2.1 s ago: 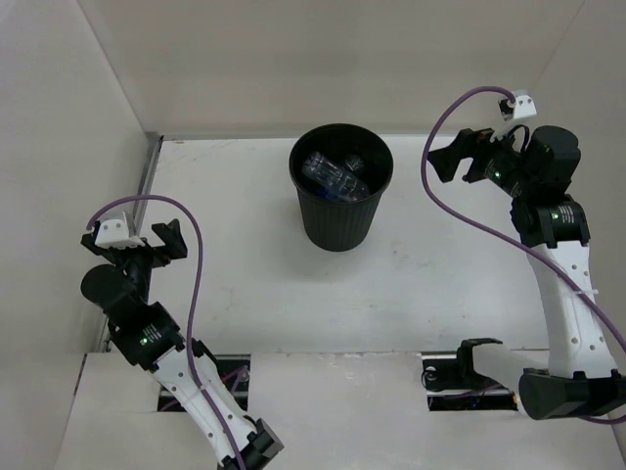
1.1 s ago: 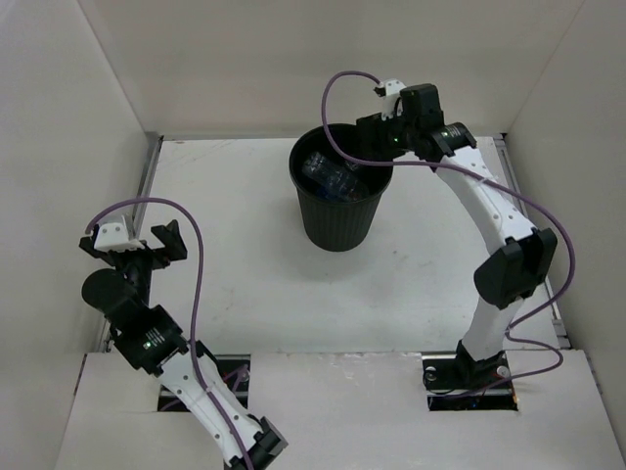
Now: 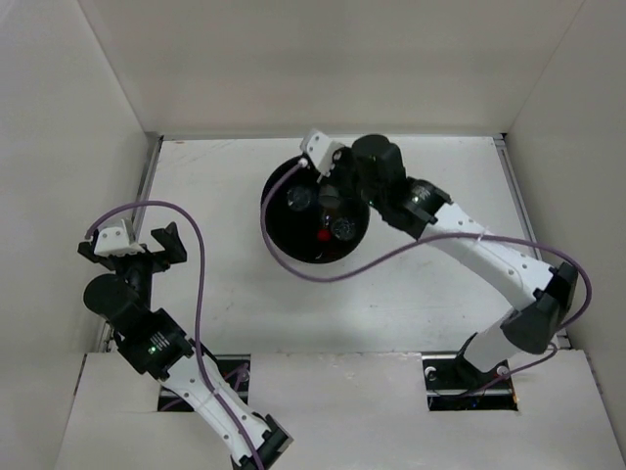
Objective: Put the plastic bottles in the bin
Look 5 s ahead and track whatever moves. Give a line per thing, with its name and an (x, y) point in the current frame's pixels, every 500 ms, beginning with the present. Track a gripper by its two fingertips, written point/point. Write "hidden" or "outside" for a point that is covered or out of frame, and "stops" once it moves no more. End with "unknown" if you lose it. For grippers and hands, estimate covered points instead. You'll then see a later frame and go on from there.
black bin: (315, 209) (313, 193) (306, 175) (300, 156) (301, 142) (302, 140) (305, 147) (324, 139) (383, 124) (405, 141) (402, 176)
blue-label bottle: (338, 226) hidden hidden hidden hidden hidden (279, 214) (261, 260) (256, 262) stops
red-label bottle: (324, 217) (322, 211) hidden hidden (291, 194) (292, 211) (291, 251) (278, 314) (271, 316) stops
small orange bottle: hidden hidden hidden hidden hidden hidden hidden (326, 259) (336, 267) stops
clear unlabelled bottle: (301, 199) hidden (285, 203) hidden (277, 182) (297, 214) (330, 273) (343, 322) (348, 327) stops
robot's right gripper: (333, 158)/(334, 155) (313, 179)/(314, 176) (298, 189)/(299, 187) (290, 171)/(290, 170) (289, 161)/(289, 160) (294, 173)/(294, 172) (291, 169)/(291, 168) (313, 148)/(313, 146) (407, 89)/(411, 87) (449, 131)/(453, 131) (445, 145)/(448, 145)

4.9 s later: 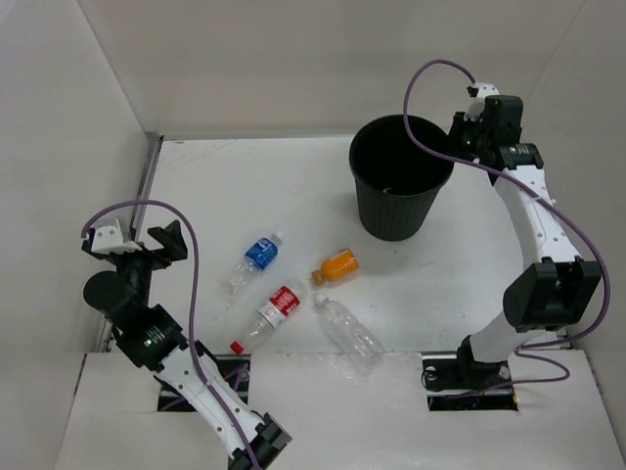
blue-label bottle: (254, 260) (254, 260) (254, 260) (255, 260) (258, 259) (264, 166) (358, 113) (409, 118) (400, 173) (397, 181) (397, 181)
robot's left gripper: (137, 228)/(177, 221) (140, 228)/(178, 221) (146, 230)/(182, 223) (205, 234)/(236, 249) (231, 261)/(255, 280) (245, 188)/(256, 196) (337, 126)/(348, 140) (389, 117)/(406, 144) (334, 90)/(364, 117) (138, 110)/(186, 128) (118, 171)/(169, 187)
robot's right gripper: (442, 145)/(445, 145) (434, 135)/(466, 138) (439, 120)/(479, 116) (485, 152)/(537, 141) (540, 157)/(608, 148) (500, 168)/(553, 162) (488, 166)/(536, 161) (481, 186)/(526, 182) (422, 230)/(452, 207) (362, 279)/(364, 242) (341, 278)/(330, 246)

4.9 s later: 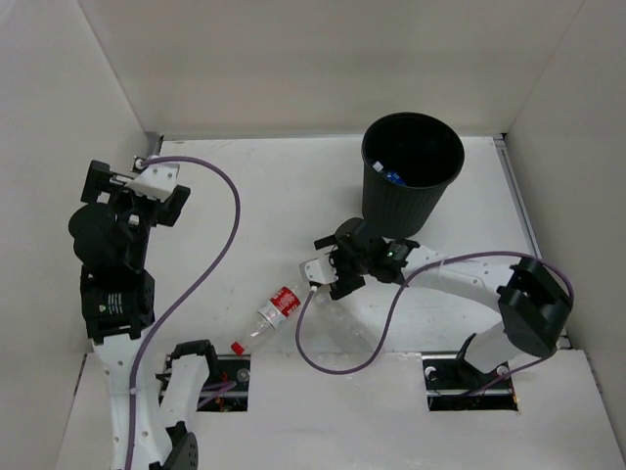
red-label bottle: (272, 315) (272, 315) (272, 315) (272, 315) (272, 315) (272, 315) (272, 315) (272, 312) (278, 171) (367, 89) (413, 148)
robot's left gripper: (117, 167)/(168, 183) (123, 174)/(173, 190) (144, 187)/(187, 202) (186, 184)/(221, 206) (231, 217)/(256, 246) (238, 285)/(260, 311) (265, 291)/(287, 316) (279, 309)/(284, 317) (288, 134)/(302, 144) (385, 77)/(398, 90) (408, 94)/(435, 122)
robot's right gripper: (340, 276)/(330, 244) (337, 270)/(334, 263) (321, 162)/(328, 138) (419, 148)/(434, 128) (418, 155)/(450, 125) (460, 129)/(507, 106) (479, 116)/(535, 95) (507, 101)/(575, 77) (471, 116)/(522, 95) (466, 120)/(517, 101) (451, 159)/(497, 137)

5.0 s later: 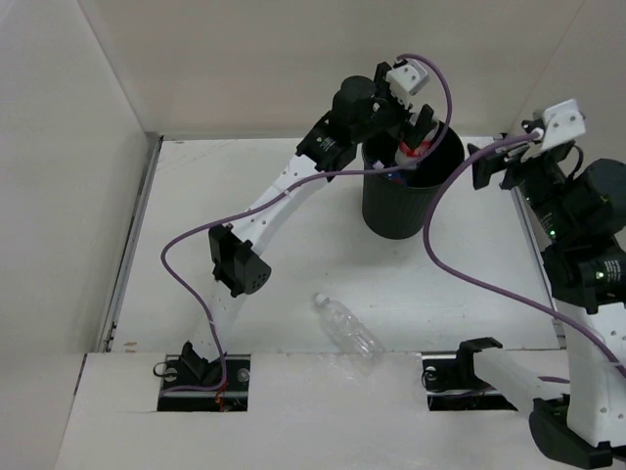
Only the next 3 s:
red-label bottle: (414, 149) (417, 184) (417, 184) (417, 184) hidden (417, 184) (417, 184)
clear unlabelled bottle: (348, 328) (348, 328) (348, 328) (332, 295) (363, 154) (407, 146) (413, 141)
robot's left gripper: (411, 94)/(438, 122) outside/(259, 20) outside/(114, 17) (64, 44)/(129, 59) (152, 168)/(193, 184) (157, 168)/(197, 184) (158, 167)/(197, 183)
robot's right gripper: (467, 144)/(518, 123) (353, 274)/(372, 246) (331, 330)/(346, 305) (310, 297)/(319, 282) (384, 117)/(405, 106) (395, 144)/(431, 126) (409, 148)/(447, 130)

